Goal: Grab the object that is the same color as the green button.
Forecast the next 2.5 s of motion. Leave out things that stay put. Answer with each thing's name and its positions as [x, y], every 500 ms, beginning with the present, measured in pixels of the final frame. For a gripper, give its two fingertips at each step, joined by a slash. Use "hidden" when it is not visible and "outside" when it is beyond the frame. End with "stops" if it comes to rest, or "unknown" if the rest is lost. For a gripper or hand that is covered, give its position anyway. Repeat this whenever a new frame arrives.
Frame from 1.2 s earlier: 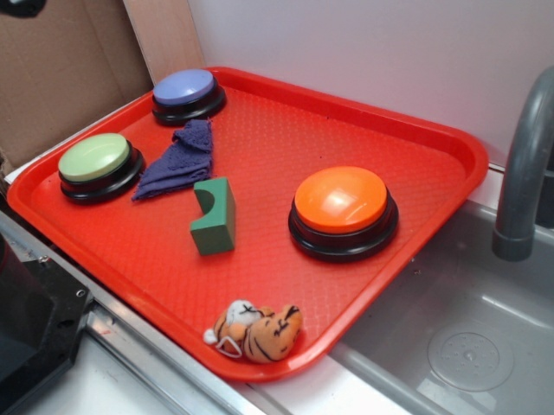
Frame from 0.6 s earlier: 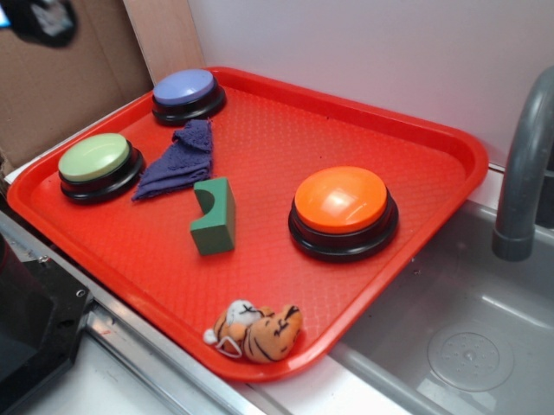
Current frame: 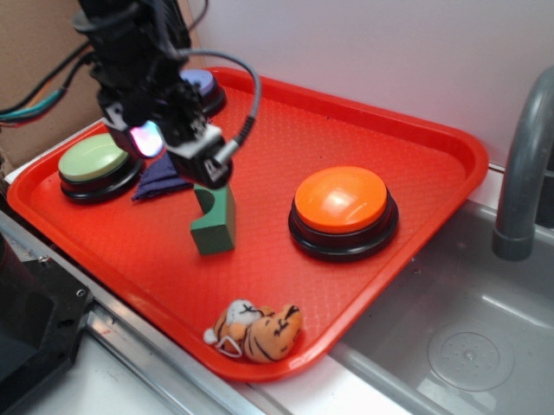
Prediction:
robot's right gripper: [153, 161]/[205, 180] [189, 215]/[242, 229] [189, 241]/[239, 255] [214, 241]/[238, 248] [193, 209]/[214, 216] [175, 114]/[194, 122]

